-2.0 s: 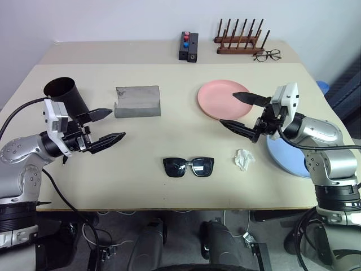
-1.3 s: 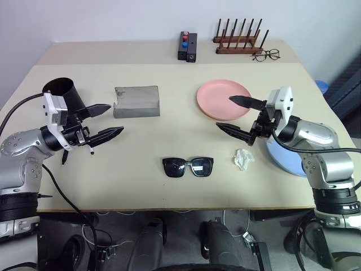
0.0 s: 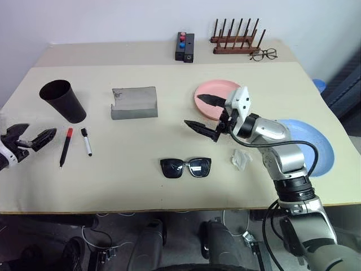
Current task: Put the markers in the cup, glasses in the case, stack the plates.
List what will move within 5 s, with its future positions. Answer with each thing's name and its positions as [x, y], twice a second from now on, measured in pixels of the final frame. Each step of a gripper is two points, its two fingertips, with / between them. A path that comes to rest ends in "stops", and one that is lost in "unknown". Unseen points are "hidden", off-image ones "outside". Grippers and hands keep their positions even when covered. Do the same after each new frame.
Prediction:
black marker with red cap: [67, 147] [67, 147] [67, 147] [67, 147] [52, 171] [53, 182] [53, 182] [53, 182] [55, 182] [53, 175] [52, 133]
left gripper: [29, 124]/[56, 129] [50, 141]/[55, 139] [66, 134]/[71, 133] [68, 147]/[69, 147] [54, 168]/[56, 169] [64, 174]/[68, 175] [68, 166]/[72, 167] [70, 160]/[75, 161] [66, 161]/[68, 162] [62, 154]/[64, 155] [55, 111]/[56, 113]
right gripper: [197, 96]/[184, 121] [183, 102]/[174, 126] [182, 106]/[171, 129] [186, 106]/[175, 130] [187, 107]/[176, 130] [186, 107]/[175, 132] [185, 108]/[174, 132] [185, 109]/[174, 133] [186, 110]/[174, 133] [188, 110]/[177, 134] [192, 95]/[183, 122]

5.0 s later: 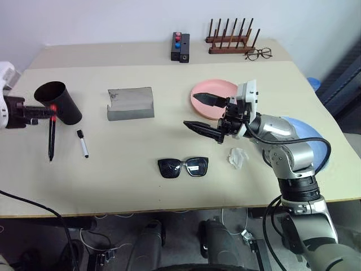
black marker with red cap: [52, 133] [33, 60] [39, 77] [46, 94] [57, 105] hidden hidden [57, 105] stops
white marker with black cap: [86, 142] [86, 142] [86, 142] [86, 142] [86, 142] [86, 142] [86, 142] [86, 142] [88, 142] [94, 141] [88, 152]
left gripper: [55, 111]/[56, 113] [26, 38]/[29, 41] [20, 48]/[35, 50] [14, 58]/[41, 59] [32, 66]/[55, 68] [78, 82]/[85, 83] [87, 108]/[93, 108] [82, 127]/[88, 128] [93, 129]/[101, 130] [92, 133]/[95, 134] [92, 140]/[96, 141]
right gripper: [192, 95]/[183, 122] [196, 84]/[182, 107] [197, 83]/[182, 107] [198, 83]/[183, 106] [198, 86]/[185, 109] [199, 92]/[188, 117] [199, 94]/[188, 120] [194, 102]/[185, 129] stops

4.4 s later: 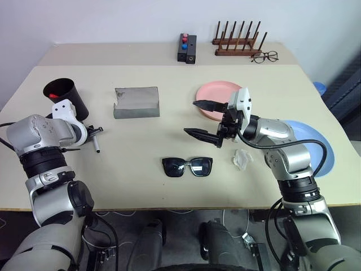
white marker with black cap: [95, 139] [89, 149] [83, 160] [81, 164] [84, 163] [91, 118] [73, 68] [55, 70] [36, 72] hidden hidden
left gripper: [92, 132]/[95, 133] [92, 139]/[96, 140] [92, 145]/[97, 147] [93, 149]/[100, 150] [94, 147]/[98, 148] [94, 101]/[96, 103] [72, 50]/[74, 53] [48, 52]/[51, 54] [25, 54]/[28, 55] [21, 59]/[38, 59] [27, 59]/[58, 59]
right gripper: [192, 103]/[183, 129] [193, 103]/[184, 129] [193, 102]/[184, 128] [193, 102]/[184, 128] [194, 102]/[184, 127] [194, 101]/[184, 126] [195, 97]/[184, 122] [196, 93]/[185, 118] [198, 90]/[186, 115] stops

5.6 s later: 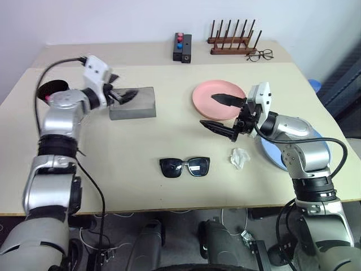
grey glasses case: [134, 103] [134, 103] [134, 103] [130, 110] [126, 119] [123, 148] [123, 161] [123, 165] stops
left gripper: [119, 76]/[139, 91] [134, 102]/[149, 115] [137, 106]/[150, 118] [137, 116]/[144, 122] [137, 125]/[140, 128] [130, 159]/[132, 163] [131, 171]/[132, 179] [137, 165]/[136, 184] [157, 145]/[158, 169] [188, 144]/[190, 165] [193, 158]/[195, 167]
right gripper: [211, 96]/[199, 121] [218, 99]/[205, 123] [231, 94]/[215, 115] [229, 94]/[214, 115] [228, 93]/[213, 115] [228, 93]/[213, 115] [227, 93]/[212, 115] [229, 98]/[215, 121] [237, 117]/[229, 145] [241, 124]/[233, 152] [247, 126]/[238, 154]

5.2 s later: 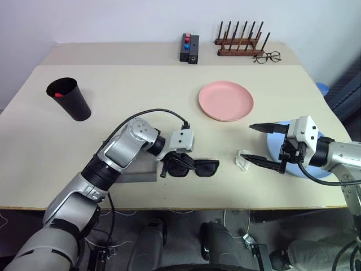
black sunglasses: [192, 168] [189, 152] [158, 149] [124, 157] [119, 161] [121, 165] [124, 168] stops
left gripper: [195, 164]/[196, 168] [191, 149]/[193, 153] [162, 146]/[163, 150] [128, 154]/[130, 158] [123, 159]/[125, 163] [124, 163]/[126, 167] [126, 167]/[127, 171] [129, 165]/[125, 181] [132, 164]/[125, 186] [132, 161]/[125, 183] [129, 149]/[125, 167]
right gripper: [249, 126]/[240, 155] [246, 121]/[236, 149] [238, 118]/[228, 146] [233, 118]/[224, 147] [232, 118]/[224, 147] [233, 118]/[225, 146] stops

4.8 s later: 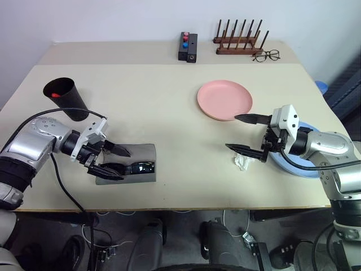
grey glasses case: [125, 164] [125, 164] [125, 164] [125, 165] [125, 170] stops
blue plate: [298, 147] [298, 147] [298, 147] [298, 147] [298, 147] [298, 147] [298, 147] [298, 147] [300, 147] [269, 113] [232, 91]
left gripper: [131, 156]/[124, 178] [126, 139]/[125, 149] [126, 113]/[128, 114] [120, 137]/[121, 139] [118, 154]/[119, 156] [122, 135]/[124, 139] [144, 112]/[147, 130] [155, 116]/[155, 139] [155, 116]/[155, 141] [147, 100]/[154, 124] [137, 90]/[151, 111]
right gripper: [234, 117]/[225, 145] [234, 115]/[224, 142] [233, 114]/[224, 142] [233, 114]/[224, 142] [234, 114]/[225, 142] [236, 114]/[226, 140] [254, 102]/[237, 124] [287, 143]/[271, 164] [287, 163]/[283, 167] [258, 127]/[254, 132] [224, 106]/[221, 110]

